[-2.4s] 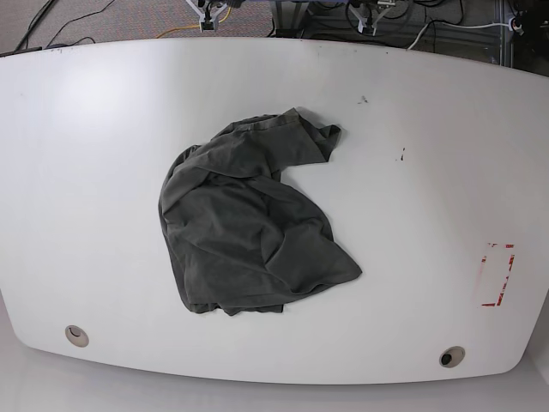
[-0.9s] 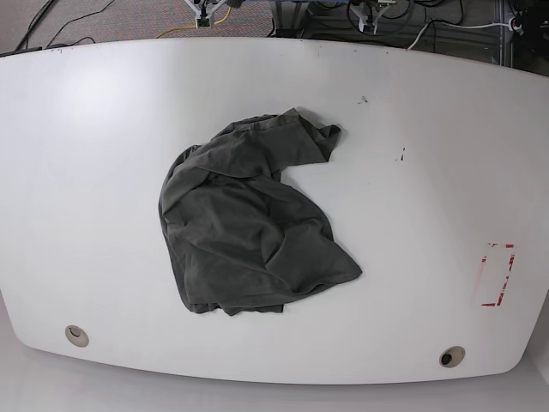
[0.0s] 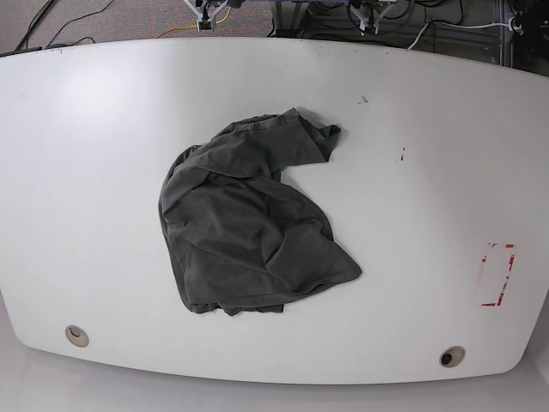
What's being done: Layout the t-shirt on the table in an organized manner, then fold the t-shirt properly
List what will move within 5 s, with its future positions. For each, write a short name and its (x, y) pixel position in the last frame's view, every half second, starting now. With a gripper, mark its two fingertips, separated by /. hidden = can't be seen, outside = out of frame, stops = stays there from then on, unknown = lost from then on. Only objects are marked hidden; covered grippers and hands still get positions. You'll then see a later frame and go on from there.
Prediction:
robot's left gripper: (363, 6)/(357, 5) outside outside outside outside outside outside (454, 22)/(445, 20) (458, 73)/(448, 72) (461, 98)/(451, 97) (476, 117)/(439, 119)
robot's right gripper: (220, 3)/(220, 3) outside outside outside outside outside outside (183, 13)/(183, 13) (184, 53)/(184, 53) (198, 97)/(173, 99) (258, 104)/(232, 116)

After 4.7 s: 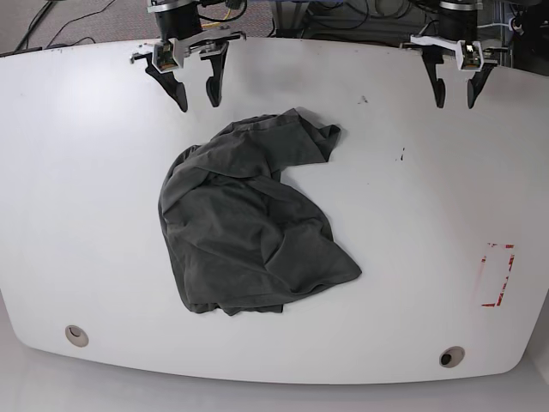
robot's left gripper: (472, 109)/(441, 109) (476, 120)/(440, 121) (465, 122)/(428, 121) (480, 128)/(443, 127) (487, 129)/(450, 129) (486, 129)/(449, 129) (487, 131)/(450, 131) stops
robot's right gripper: (219, 108)/(191, 112) (267, 107)/(243, 122) (282, 128)/(261, 146) (280, 112)/(264, 131) (276, 121)/(259, 140) (274, 134)/(258, 153) (274, 135)/(258, 154) (269, 134)/(254, 153) (252, 152)/(237, 170) (250, 161)/(249, 162) (251, 174)/(250, 176)

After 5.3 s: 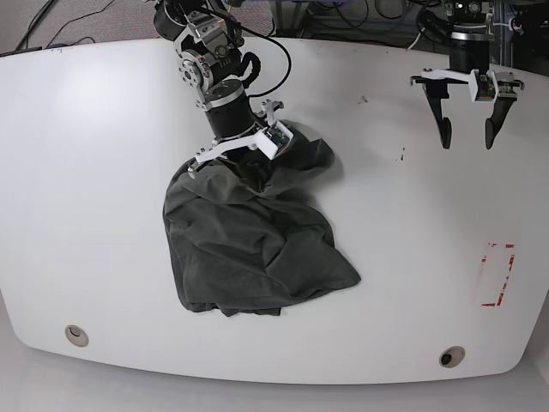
dark gray t-shirt: (252, 230) (259, 245) (267, 261) (272, 281) (277, 301) (279, 309) (280, 307) (280, 306) (280, 303) stops
robot's left gripper: (489, 149)/(452, 149) (482, 179)/(445, 177) (484, 207)/(448, 206) (482, 247)/(445, 247) (434, 275)/(392, 268) (391, 251)/(353, 234) (407, 239)/(371, 228) (401, 238)/(371, 239) (388, 249)/(362, 259) (368, 273)/(341, 285) (360, 259)/(334, 276)
robot's right gripper: (256, 191)/(254, 192) (259, 242)/(257, 243) (255, 315)/(252, 317) outside outside outside (243, 409)/(240, 410) (243, 405)/(241, 406) (243, 401)/(241, 402) (244, 395)/(241, 396) (244, 393)/(241, 394)

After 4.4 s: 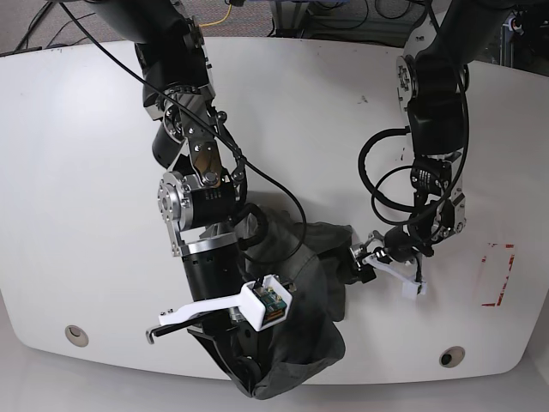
dark gray t-shirt: (280, 301) (280, 299) (280, 299) (280, 298) (282, 294) (273, 292) (254, 293) (285, 318) (325, 350) (340, 371) (353, 381)
robot's left gripper: (373, 270)/(345, 282) (359, 260)/(333, 276) (377, 258)/(352, 277) (356, 258)/(330, 276) (342, 257)/(333, 264) (341, 263)/(340, 264) (387, 295)/(386, 296) (474, 324)/(473, 325) (539, 384)/(538, 384) outside outside
robot's right gripper: (244, 396)/(241, 397) (244, 393)/(241, 394) (244, 393)/(241, 394) (247, 392)/(244, 393) (248, 387)/(246, 388) (232, 389)/(229, 390) (154, 399)/(151, 399) outside outside outside outside

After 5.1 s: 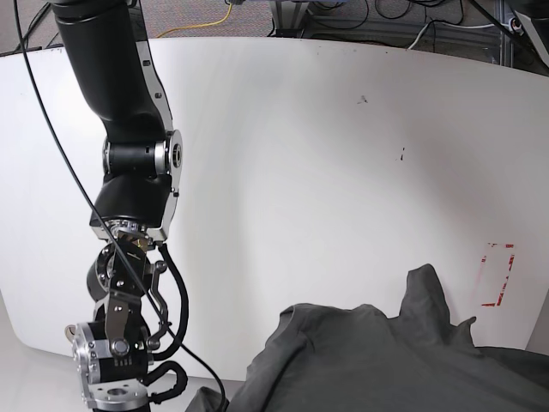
dark gray t-shirt: (356, 382) (347, 335) (344, 254) (347, 202) (350, 182) (349, 171) (358, 160) (382, 144) (391, 137) stops
robot's left gripper: outside outside (531, 287)/(530, 287) (527, 199)/(527, 200) (524, 157)/(523, 157) (507, 130)/(507, 130) (528, 124)/(527, 124) outside stops
robot's right gripper: outside outside (169, 303)/(166, 303) (202, 209)/(200, 209) (216, 161)/(193, 169) (244, 123)/(193, 138) (239, 84)/(190, 92) (200, 87)/(151, 91) (199, 133)/(149, 142) (273, 151)/(228, 178) (271, 175)/(230, 200)

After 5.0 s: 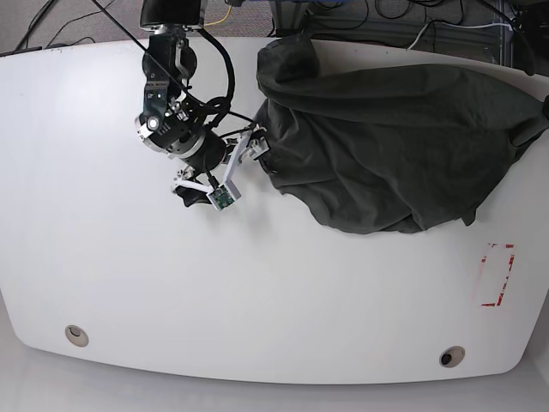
dark gray t-shirt: (391, 137) (391, 137) (391, 137) (391, 139) (388, 141) (379, 142) (372, 147) (347, 184) (339, 259) (328, 319) (313, 363)
robot's left gripper: outside outside outside outside (547, 137)/(547, 138) (531, 136)/(530, 136) (541, 132)/(540, 132) (538, 205)/(537, 205) outside outside outside
robot's right gripper: (271, 175)/(230, 200) (285, 164)/(247, 188) (297, 165)/(264, 186) (284, 180)/(277, 184) (274, 181)/(273, 182) (253, 176)/(251, 177) (245, 186)/(244, 186) (215, 244)/(213, 244) (162, 318)/(160, 319) (117, 405)/(115, 405) outside

